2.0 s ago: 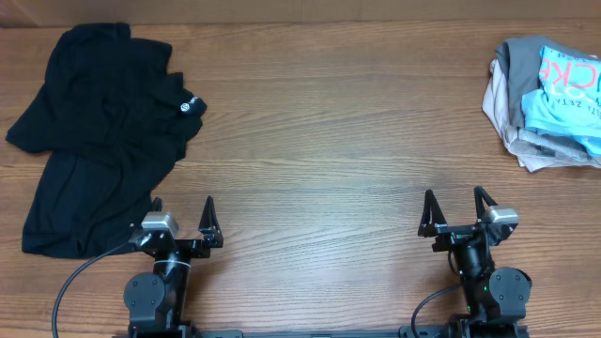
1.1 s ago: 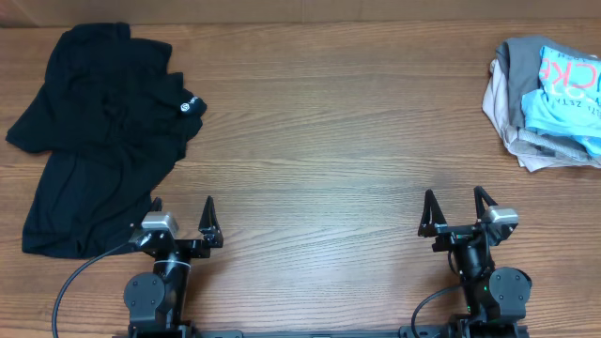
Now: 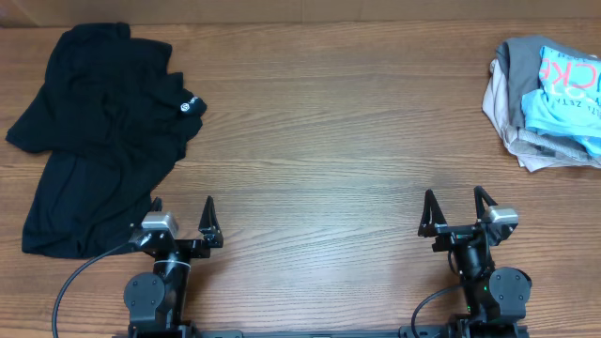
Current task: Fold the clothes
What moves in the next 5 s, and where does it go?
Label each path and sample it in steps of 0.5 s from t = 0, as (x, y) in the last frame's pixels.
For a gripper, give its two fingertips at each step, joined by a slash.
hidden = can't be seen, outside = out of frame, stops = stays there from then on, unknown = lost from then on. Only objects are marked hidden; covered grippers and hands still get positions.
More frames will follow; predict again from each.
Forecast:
robot's left gripper: (160, 200)/(207, 196) (160, 200)/(207, 196) (159, 200)/(206, 196) (159, 201)/(206, 197) (150, 196)/(200, 192) (152, 165)/(203, 161) (158, 96)/(208, 97) (71, 117)/(107, 97) (40, 136)/(73, 110) (30, 169)/(56, 137) (31, 164)/(52, 135)
robot's right gripper: (428, 194)/(476, 190) (429, 194)/(476, 190) (429, 193)/(476, 189) (423, 196)/(468, 190) (430, 187)/(478, 180) (432, 155)/(481, 155) (401, 120)/(440, 122) (394, 125)/(429, 128) (374, 134)/(407, 137) stops

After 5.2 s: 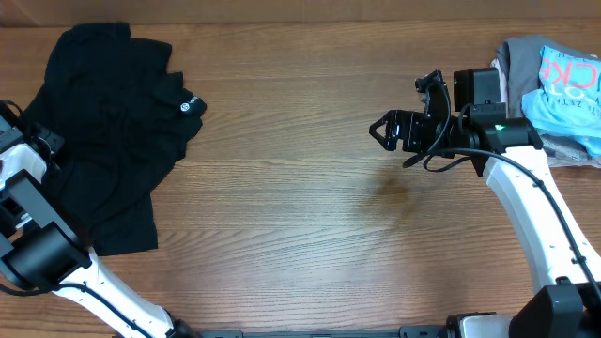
black T-shirt with white logo: (113, 120) (114, 122) (133, 109) (205, 86) (276, 103) (281, 131) (282, 136) (281, 135) (290, 137) (316, 148) (323, 154)
robot's left gripper: (40, 153)/(45, 146) (33, 132)/(33, 132) (86, 4)/(86, 4) outside outside outside outside outside (150, 15)/(150, 15) (125, 66)/(125, 66) (141, 95)/(141, 95)
robot's right gripper: (372, 134)/(405, 135) (372, 130)/(404, 131) (393, 125)/(423, 130) (402, 136)/(434, 137) (392, 142)/(425, 141) (383, 140)/(414, 141) (308, 140)/(336, 135) (305, 144)/(305, 144) (371, 145)/(372, 145) (400, 162)/(400, 162) (405, 147)/(405, 147)

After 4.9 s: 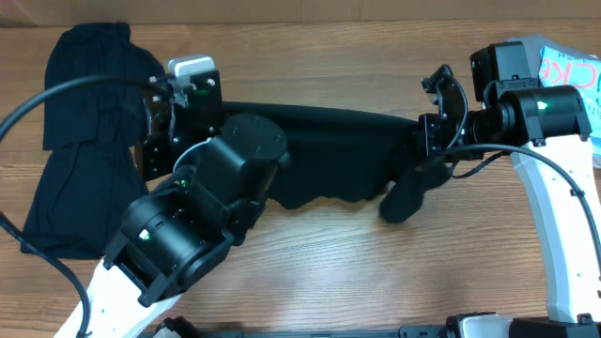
black T-shirt with white logo: (324, 155) (321, 153) (318, 151) (331, 169) (327, 152) (325, 141) (314, 139) (311, 139) stops
robot's left gripper: (141, 92)/(142, 92) (124, 86)/(124, 86) (150, 100)/(151, 100) (156, 119)/(156, 119) (171, 115)/(171, 115) (196, 112)/(196, 112) (186, 106)/(186, 106) (188, 100)/(188, 100) stops
robot's right gripper: (405, 152)/(405, 152) (398, 92)/(398, 92) (397, 131)/(397, 131) (409, 172)/(409, 172) (392, 128)/(392, 128) (383, 80)/(392, 80) (362, 114)/(394, 117) (323, 170)/(346, 163) (305, 187)/(326, 177) (314, 190)/(334, 179) (350, 173)/(351, 172)

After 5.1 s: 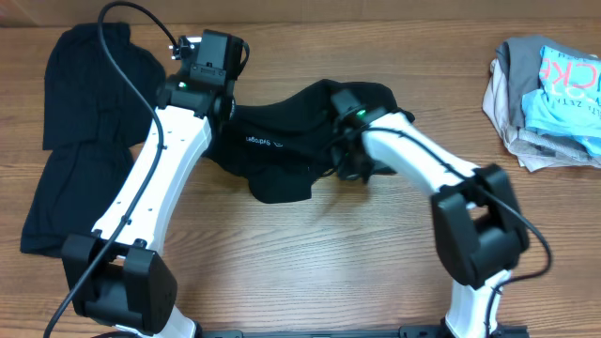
black T-shirt with white logo: (307, 137) (316, 102) (293, 95) (301, 97) (300, 67) (296, 61) (304, 98) (314, 105) (326, 118) (328, 138) (325, 146)
robot's left gripper: (185, 97)/(185, 97) (162, 45)/(162, 45) (71, 13)/(71, 13) outside outside (170, 44)/(170, 44) (203, 108)/(204, 108) (245, 121)/(245, 121) (248, 145)/(248, 146) (285, 228)/(287, 228) (264, 214)/(298, 218)
robot's right gripper: (360, 169)/(360, 169) (456, 64)/(456, 64) (494, 58)/(494, 58) (481, 32)/(481, 32) outside (449, 42)/(449, 42) (435, 111)/(435, 111) (454, 116)/(454, 116) (455, 182)/(455, 182) (449, 200)/(449, 200) (439, 187)/(460, 195)

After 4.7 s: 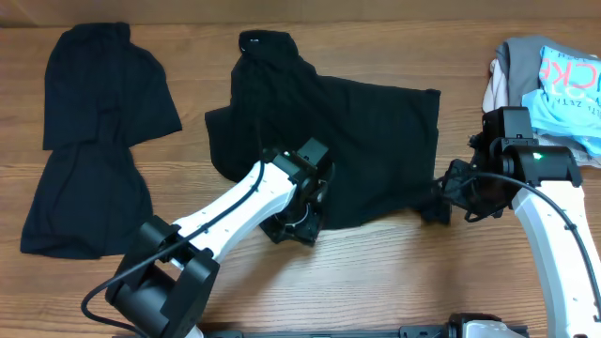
robot's left gripper: (287, 235)/(307, 241) (225, 181)/(265, 176) (188, 175)/(213, 166) (204, 170)/(223, 162) (217, 156)/(224, 152) (217, 153)/(217, 153) (168, 147)/(168, 147) (182, 143)/(204, 133) (198, 138)/(219, 129) (216, 132)/(230, 127) (226, 134)/(226, 134)
robot's right gripper: (443, 196)/(455, 201) (438, 181)/(462, 189) (437, 175)/(462, 183) (437, 176)/(462, 185) (436, 177)/(463, 186) (436, 178)/(462, 187) (435, 179)/(461, 188) stops

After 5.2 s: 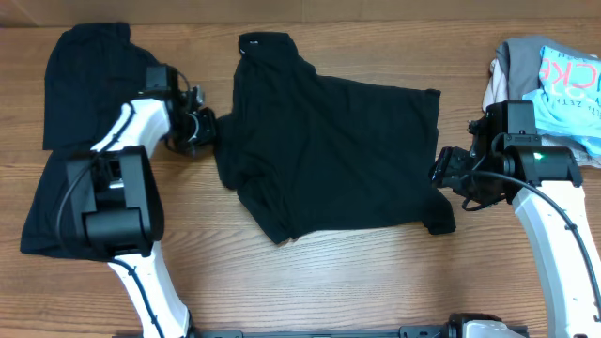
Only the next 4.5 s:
black T-shirt with white logo: (326, 148) (302, 152) (292, 152) (292, 152) (292, 152) (292, 152) (292, 152) (292, 152) (291, 150) (293, 146)
robot's left gripper: (213, 143)/(213, 143) (161, 138)/(161, 138) (130, 133)/(170, 126) (104, 90)/(153, 76) (161, 147)/(208, 139) (205, 206)/(242, 203) (203, 225)/(238, 222) (215, 226)/(216, 226) (192, 216)/(192, 216) (184, 187)/(184, 186)
robot's right gripper: (431, 176)/(459, 186) (431, 176)/(459, 186) (426, 173)/(462, 186) (426, 163)/(469, 179) (440, 165)/(487, 184) (440, 165)/(488, 185) (440, 165)/(488, 184) (440, 163)/(489, 181) (438, 174)/(487, 193) (422, 208)/(443, 219)

